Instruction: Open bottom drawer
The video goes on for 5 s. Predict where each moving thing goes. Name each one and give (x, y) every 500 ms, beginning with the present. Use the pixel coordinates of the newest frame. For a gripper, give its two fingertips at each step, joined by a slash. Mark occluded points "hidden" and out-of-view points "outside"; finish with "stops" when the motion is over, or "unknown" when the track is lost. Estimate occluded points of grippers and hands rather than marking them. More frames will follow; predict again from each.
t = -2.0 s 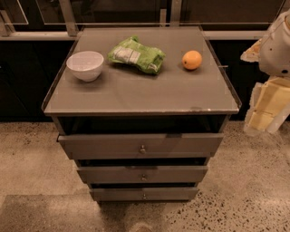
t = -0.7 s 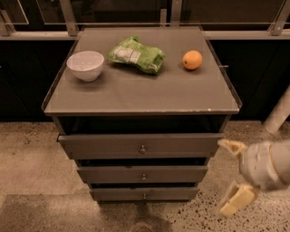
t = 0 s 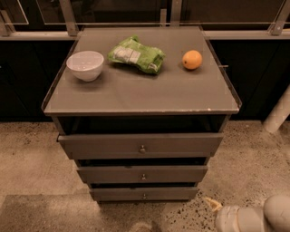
robot gripper: (203, 198)/(198, 230) (206, 199)/(199, 230) (208, 195)/(199, 230) (201, 180)/(190, 222) (201, 184)/(188, 225) (199, 190)/(185, 229) (190, 193)/(178, 230) (190, 194)/(177, 230) (188, 192)/(174, 229) (186, 189)/(171, 225) (183, 185)/(169, 221)

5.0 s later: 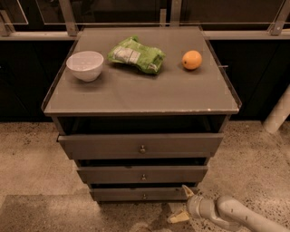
gray drawer with metal knob: (144, 193) (144, 193) (144, 193) (144, 193) (144, 193) (144, 193) (144, 193) (144, 195) (144, 198) (143, 200) (143, 202)
robot gripper: (183, 185)/(169, 221) (182, 185)/(167, 218) (181, 183)/(166, 214) (181, 183)/(166, 212) (181, 182)/(166, 210) (181, 182)/(166, 209) (180, 182)/(165, 209) (182, 185)/(167, 217) (184, 190)/(172, 225) (184, 193)/(172, 228) (184, 197)/(172, 230)

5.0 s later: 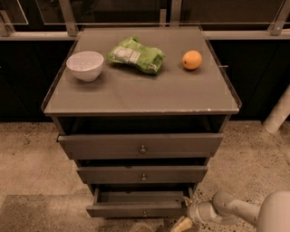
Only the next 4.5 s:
gray drawer with metal knob: (143, 202) (143, 202) (143, 202) (143, 202) (143, 204) (143, 206) (143, 208) (143, 210) (143, 212) (143, 213)
robot gripper: (184, 197)/(172, 230) (183, 195)/(171, 228) (183, 194)/(170, 227) (182, 195)/(169, 229) (181, 199)/(170, 230) (181, 202)/(172, 230) (181, 204)/(174, 230) (182, 208)/(177, 230) (182, 213)/(179, 230) (182, 217)/(180, 230)

